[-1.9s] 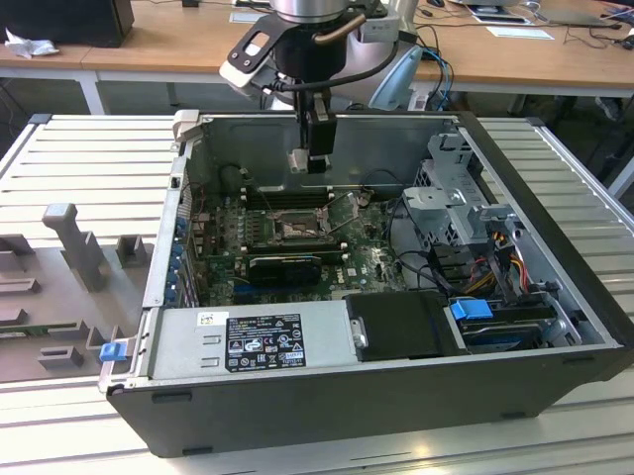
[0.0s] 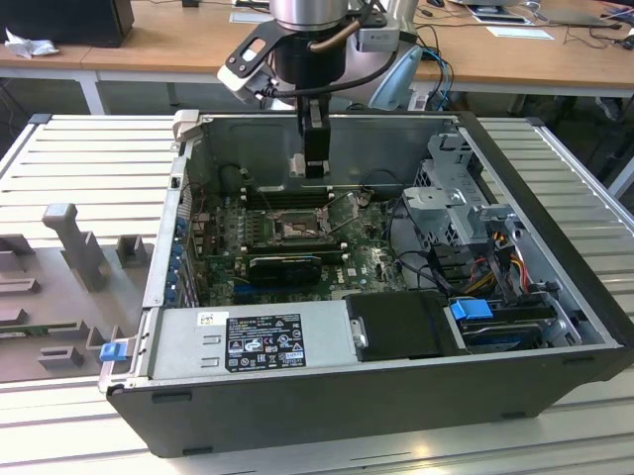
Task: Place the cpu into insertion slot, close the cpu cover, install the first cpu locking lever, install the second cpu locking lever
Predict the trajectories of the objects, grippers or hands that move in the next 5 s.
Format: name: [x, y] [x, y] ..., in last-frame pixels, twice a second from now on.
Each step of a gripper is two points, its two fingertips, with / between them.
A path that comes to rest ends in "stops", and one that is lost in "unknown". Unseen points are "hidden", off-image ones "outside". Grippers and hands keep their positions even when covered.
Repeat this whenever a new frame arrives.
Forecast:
silver cpu chip: [309, 166] [309, 168] [309, 170] [309, 173] [309, 175] [308, 178] [308, 180] [308, 182] [307, 183] [306, 189] [305, 193]
gripper: [314, 178]/[311, 157] [314, 180]/[311, 159] [314, 182]/[311, 161] [314, 183]/[311, 162] [314, 185]/[310, 164] [314, 187]/[310, 166] [313, 192]/[310, 171] [313, 194]/[310, 173] [313, 196]/[310, 175] [312, 202]/[309, 181] [311, 205]/[308, 184]

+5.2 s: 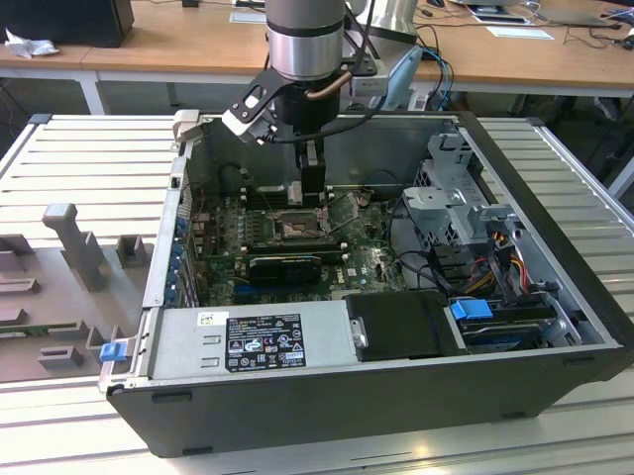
silver cpu chip: [305, 194] [305, 197] [304, 201] [303, 206] [302, 211] [302, 213] stops
gripper: [311, 205]/[308, 184] [310, 208]/[307, 187] [309, 215]/[306, 194] [309, 221]/[306, 200] [308, 224]/[306, 203] [308, 227]/[306, 206] stops

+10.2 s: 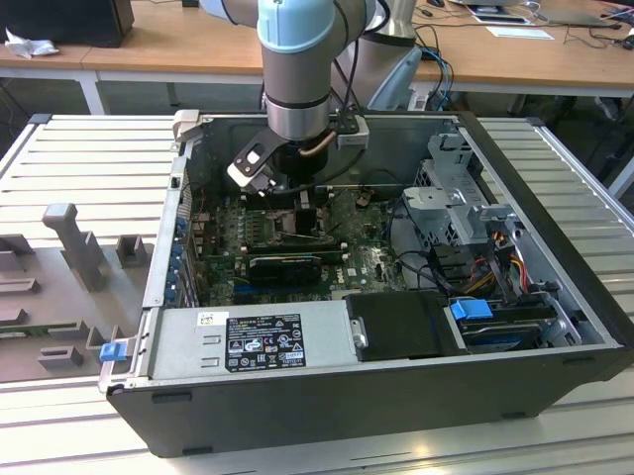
gripper: [304, 236]/[301, 216] [304, 237]/[301, 218] [304, 238]/[301, 216] [304, 237]/[300, 213] [304, 233]/[300, 210] [304, 231]/[300, 208] [304, 229]/[301, 211] [303, 223]/[302, 219] [303, 220]/[303, 220] stops

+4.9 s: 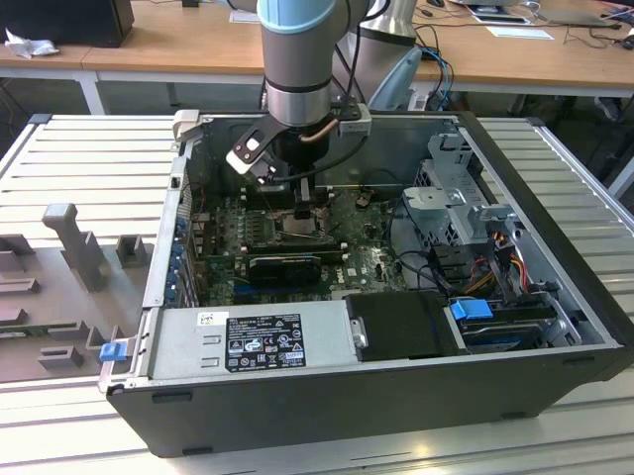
gripper: [303, 218]/[303, 218] [303, 216]/[303, 216] [307, 216]/[307, 216] [308, 215]/[308, 215] [309, 212]/[309, 212] [310, 207]/[310, 207] [313, 203]/[313, 202] [322, 199]/[322, 199] [335, 198]/[335, 198] [342, 198]/[342, 197] [349, 197]/[349, 197]

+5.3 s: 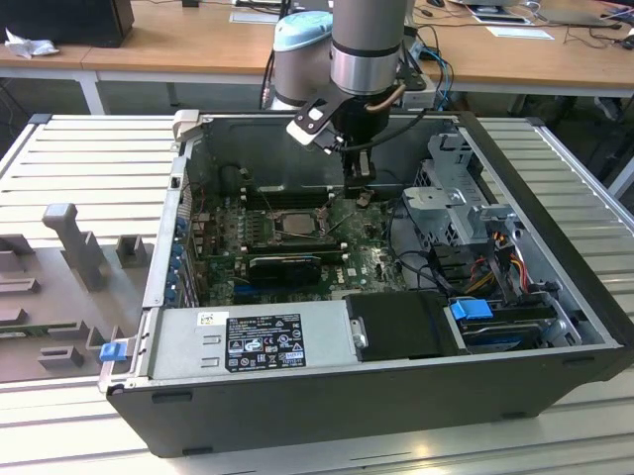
metal cpu socket cover: [339, 212] [339, 212] [339, 212] [339, 212] [338, 211] [336, 209] [334, 207] [332, 207] [330, 206] stops
gripper: [354, 197]/[354, 197] [366, 197]/[366, 197] [375, 197]/[375, 196] [370, 201]/[370, 200] [363, 202]/[363, 201] [357, 202]/[357, 202] [357, 202]/[357, 202] [355, 202]/[355, 202] [351, 202]/[351, 202] [348, 202]/[348, 202] [345, 202]/[345, 202]

